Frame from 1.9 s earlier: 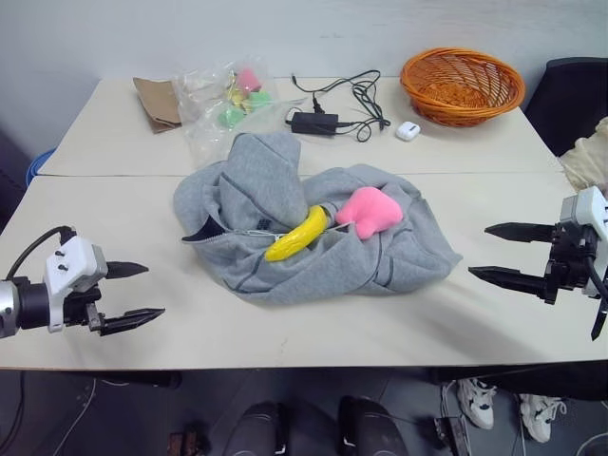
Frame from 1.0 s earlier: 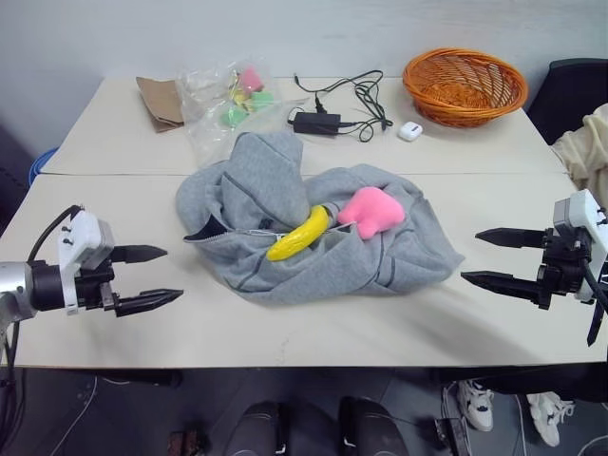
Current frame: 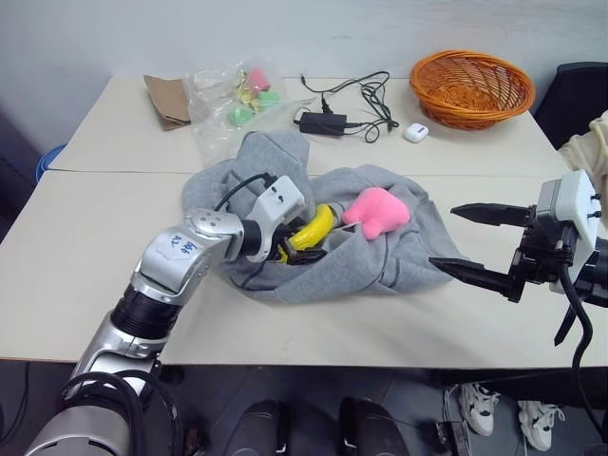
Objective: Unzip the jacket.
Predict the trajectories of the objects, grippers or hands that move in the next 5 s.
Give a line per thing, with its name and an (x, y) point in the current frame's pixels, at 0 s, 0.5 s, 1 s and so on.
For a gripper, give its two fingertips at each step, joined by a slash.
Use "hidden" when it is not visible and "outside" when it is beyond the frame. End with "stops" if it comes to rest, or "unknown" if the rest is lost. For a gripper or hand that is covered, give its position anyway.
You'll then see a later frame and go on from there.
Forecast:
yellow banana: (308, 233) (315, 195) (145, 192) (95, 251) (91, 266) (88, 269) (85, 272) (85, 272) (85, 272) hidden hidden
gray hooded jacket: (316, 225) (316, 225) (316, 225) (316, 225) (316, 225) (310, 225) (306, 225) (311, 241) (312, 255) (316, 255) (320, 256)
pink plush zipper charm: (377, 212) (377, 212) (377, 212) (377, 212) (377, 212) (372, 211) (369, 210) (381, 236) (380, 255) stops
left gripper: (308, 226)/(328, 253) (309, 199)/(322, 215) (140, 201)/(162, 210) (87, 247)/(110, 250) (76, 190)/(117, 203) (171, 216)/(195, 249) (249, 272)/(256, 290) (234, 300)/(237, 306) (222, 300)/(226, 308) (205, 254)/(216, 267) (189, 207)/(206, 226)
right gripper: (449, 210)/(427, 258) (447, 210)/(425, 261) (405, 208)/(395, 265) (379, 217)/(376, 274) (406, 230)/(401, 282) (419, 239)/(417, 283) (422, 250)/(426, 273) (462, 289)/(460, 301) (460, 299)/(458, 317) (455, 263)/(451, 293) (451, 227)/(445, 270)

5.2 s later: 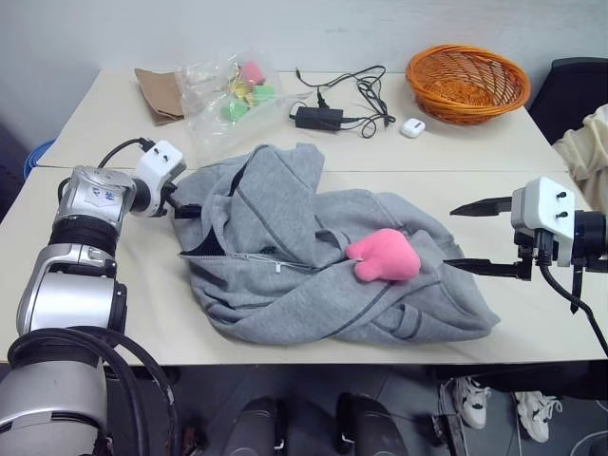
gray hooded jacket: (322, 256) (314, 254) (303, 252) (294, 250) (290, 250) (289, 251) (289, 253) (299, 247) (324, 242) (326, 240) (318, 243)
pink plush zipper charm: (385, 255) (382, 255) (378, 255) (374, 254) (371, 254) (371, 254) (368, 252) (381, 243) (413, 238) (415, 237) (408, 237)
left gripper: (182, 188)/(202, 209) (163, 207)/(173, 215) (132, 213)/(139, 219) (99, 200)/(109, 207) (94, 138)/(124, 156) (211, 170)/(226, 186) (242, 181)/(250, 188) (236, 180)/(240, 185) (227, 170)/(233, 177) (238, 169)/(244, 186) (262, 213)/(257, 252)
right gripper: (449, 213)/(442, 261) (437, 203)/(432, 254) (423, 192)/(421, 246) (416, 183)/(413, 236) (427, 177)/(415, 217) (413, 182)/(399, 211) (401, 203)/(390, 224) (417, 200)/(414, 205) (469, 185)/(462, 193) (500, 183)/(484, 204) (521, 228)/(508, 267)

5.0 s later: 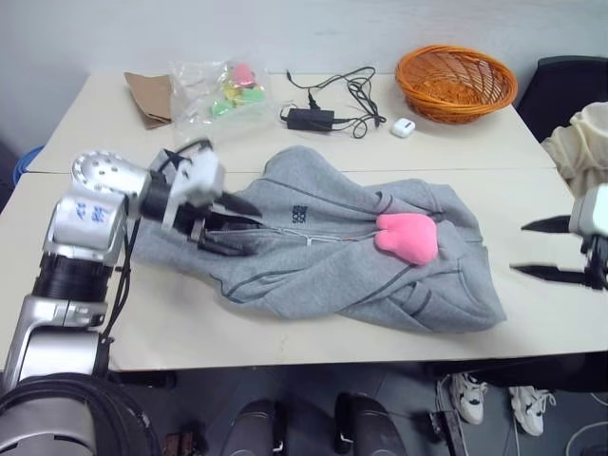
gray hooded jacket: (318, 243) (323, 245) (323, 247) (321, 254) (319, 259) (323, 260) (323, 260) (325, 262) (333, 269) (333, 273) (331, 276)
pink plush zipper charm: (408, 237) (415, 240) (416, 245) (416, 264) (409, 270) (412, 274) (412, 274) (409, 274) (392, 271) (374, 261) (372, 259)
left gripper: (262, 213)/(257, 252) (266, 274)/(254, 311) (258, 293)/(251, 316) (242, 316)/(240, 326) (238, 323)/(232, 345) (243, 297)/(233, 329) (262, 274)/(253, 303) (272, 265)/(264, 294) (272, 260)/(263, 287) (268, 247)/(256, 274) (271, 240)/(264, 263)
right gripper: (521, 228)/(508, 267) (484, 279)/(481, 326) (468, 306)/(467, 334) (495, 327)/(490, 341) (494, 306)/(496, 337) (473, 266)/(474, 295) (461, 284)/(467, 308) (454, 310)/(463, 320) (484, 369)/(494, 387) (453, 363)/(457, 405) (418, 243)/(420, 289)

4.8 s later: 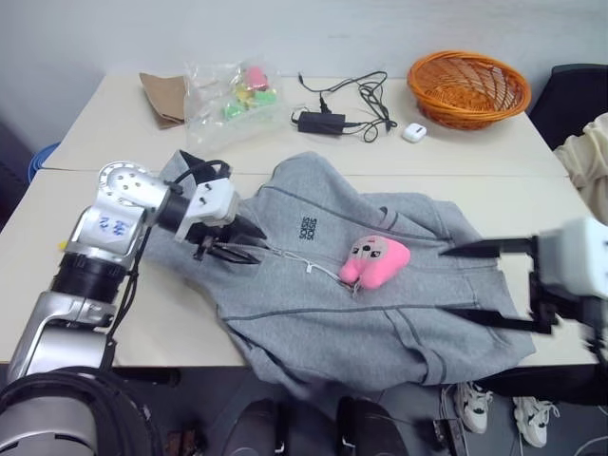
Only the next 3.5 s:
yellow banana: (92, 268) (88, 271) (87, 272) (87, 272) (87, 272) (87, 272) (87, 272) (83, 279)
pink plush zipper charm: (375, 261) (368, 256) (367, 259) (362, 259) (449, 216) hidden hidden (558, 193)
left gripper: (267, 237)/(261, 262) (277, 243)/(269, 265) (274, 247)/(268, 268) (282, 253)/(276, 274) (281, 251)/(276, 272) stops
right gripper: (438, 254)/(436, 308) (388, 226)/(397, 261) (374, 240)/(388, 271) (360, 245)/(380, 270) (472, 213)/(467, 229) outside outside (561, 197)/(553, 203)

